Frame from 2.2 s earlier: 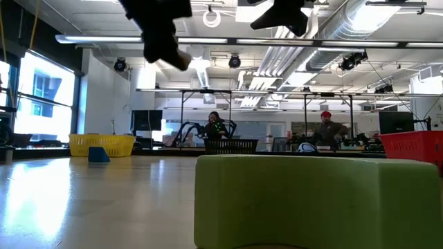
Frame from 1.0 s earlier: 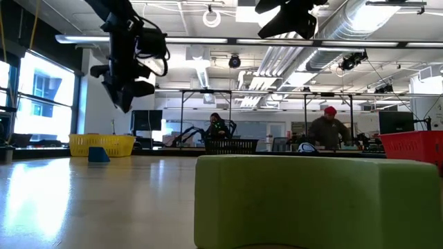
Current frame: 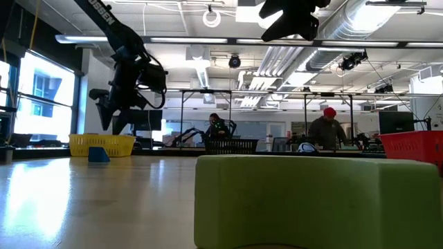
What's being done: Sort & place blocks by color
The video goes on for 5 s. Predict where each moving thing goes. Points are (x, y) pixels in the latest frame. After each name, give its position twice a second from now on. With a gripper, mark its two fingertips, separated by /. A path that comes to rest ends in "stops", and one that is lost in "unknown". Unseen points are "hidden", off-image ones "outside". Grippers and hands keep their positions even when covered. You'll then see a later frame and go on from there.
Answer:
blue triangular block: (98, 155) (98, 155) (98, 155) (98, 155) (98, 155) (98, 155) (99, 155) (93, 155) (91, 155) (83, 155) (83, 155)
robot's left gripper: (105, 130)/(113, 137) (117, 125)/(127, 128) (110, 131)/(118, 133) (99, 134)/(109, 139) (97, 134)/(112, 139) (89, 149)/(106, 155) (93, 152)/(107, 157) (99, 153)/(103, 154) (100, 152)/(103, 153) (82, 148)/(91, 152) (92, 121)/(102, 122)
robot's right gripper: (260, 19)/(263, 38) (266, 15)/(268, 34) (274, 15)/(274, 34) (273, 16)/(274, 35) (277, 19)/(277, 36) (285, 10)/(283, 29) (285, 10)/(283, 29) (285, 10)/(283, 29) (285, 10)/(283, 29) (290, 21)/(288, 37) (293, 27)/(291, 41)

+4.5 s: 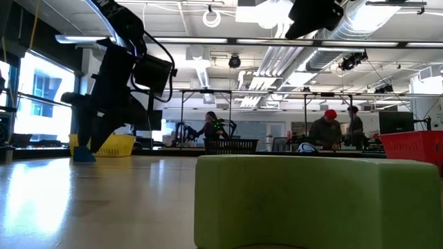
blue triangular block: (83, 155) (83, 155) (83, 155) (83, 155) (83, 155) (83, 155) (83, 155) (84, 155) (87, 155) (105, 147) (139, 125)
robot's left gripper: (82, 148)/(91, 152) (92, 121)/(102, 122) (88, 137)/(100, 137) (82, 141)/(85, 143) (77, 141)/(76, 143) (75, 143)/(72, 145) (71, 154)/(68, 157) (80, 157)/(75, 162) (85, 160)/(81, 162) (91, 158)/(88, 159) (136, 134)/(134, 133)
robot's right gripper: (290, 21)/(288, 37) (293, 27)/(291, 41) (300, 19)/(297, 34) (299, 15)/(296, 31) (296, 11)/(294, 29) (296, 11)/(294, 29) (297, 12)/(294, 29) (297, 13)/(295, 30) (298, 13)/(295, 30) (297, 13)/(295, 30) (292, 2)/(288, 21)

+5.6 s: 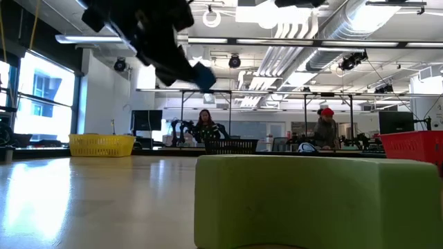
robot's left gripper: (197, 84)/(195, 81) (228, 13)/(226, 8) outside outside outside outside outside (236, 2)/outside (234, 11)/(233, 4) (232, 17)/(232, 6) (228, 27)/(227, 15)
robot's right gripper: outside/(278, 3) outside outside outside outside outside outside outside/(230, 0) outside (296, 43)/(296, 46) (370, 75)/(370, 76)

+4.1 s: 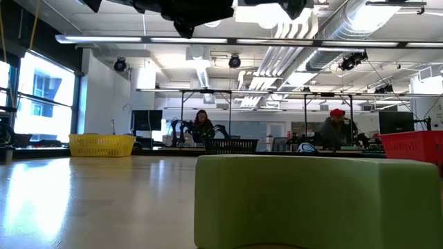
blue triangular block: hidden hidden hidden (419, 75) (440, 89) (426, 98) (420, 103) hidden hidden hidden hidden
robot's left gripper: (233, 12)/(233, 4) (232, 19)/(231, 8) (227, 25)/(227, 13) (226, 21)/(225, 8) (226, 21)/(225, 8) (226, 21)/(225, 8) (226, 21)/(224, 8) (226, 21)/(224, 8) (211, 22)/(206, 7) (186, 17)/outside (175, 8)/outside
robot's right gripper: outside (312, 54)/(312, 57) (381, 76)/(381, 76) (427, 90)/(428, 88) outside (439, 111)/(439, 108) (428, 116)/(427, 113) (418, 115)/(417, 108) (399, 112)/(399, 108) (323, 62)/(324, 74) (285, 34)/(290, 60)

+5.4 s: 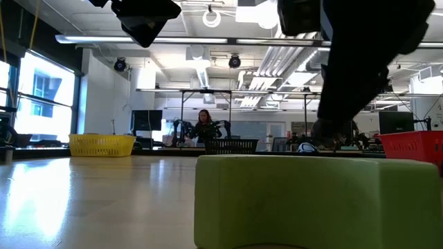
plain wooden rectangular block: hidden hidden hidden hidden hidden hidden (213, 37) (206, 34) (199, 44) (183, 82) (160, 117)
robot's left gripper: (177, 10)/outside (186, 20)/(178, 2) (188, 22)/(181, 5) (190, 24)/(184, 8) (199, 42)/(203, 21) (198, 40)/(204, 15) (197, 38)/(202, 13) (200, 41)/(204, 18) (202, 36)/(203, 30) (183, 90)/(185, 88) (159, 117)/(162, 118)
robot's right gripper: (323, 121)/(325, 136) (322, 170)/(323, 177) (326, 212)/(329, 206) (324, 208)/(325, 205) (277, 135)/(278, 132) (227, 56)/(230, 55) (221, 43)/(224, 41) (206, 33)/(210, 31) (203, 41)/(209, 38) (209, 49)/(217, 43) (213, 57)/(221, 51)

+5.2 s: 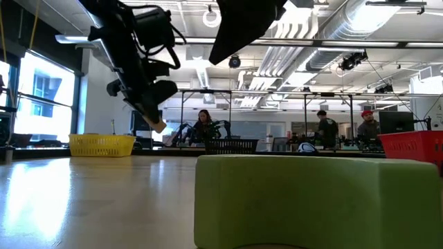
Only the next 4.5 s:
plain wooden rectangular block: (154, 121) (138, 113) (118, 123) hidden hidden hidden hidden hidden hidden hidden
robot's left gripper: (154, 120)/(156, 121) (137, 113)/(139, 113) (116, 120)/(119, 121) (115, 122)/(119, 124) (115, 123)/(122, 127) (137, 108)/(143, 107) (139, 101)/(145, 98) (139, 97)/(145, 93) stops
robot's right gripper: (213, 62)/(221, 55) (228, 78)/(235, 70) (231, 83)/(238, 75) (232, 85)/(239, 77) (235, 90)/(242, 83) (254, 104)/(254, 105) (269, 60)/(270, 84) outside/(274, 32) (268, 52)/(273, 91) (286, 176)/(287, 183)

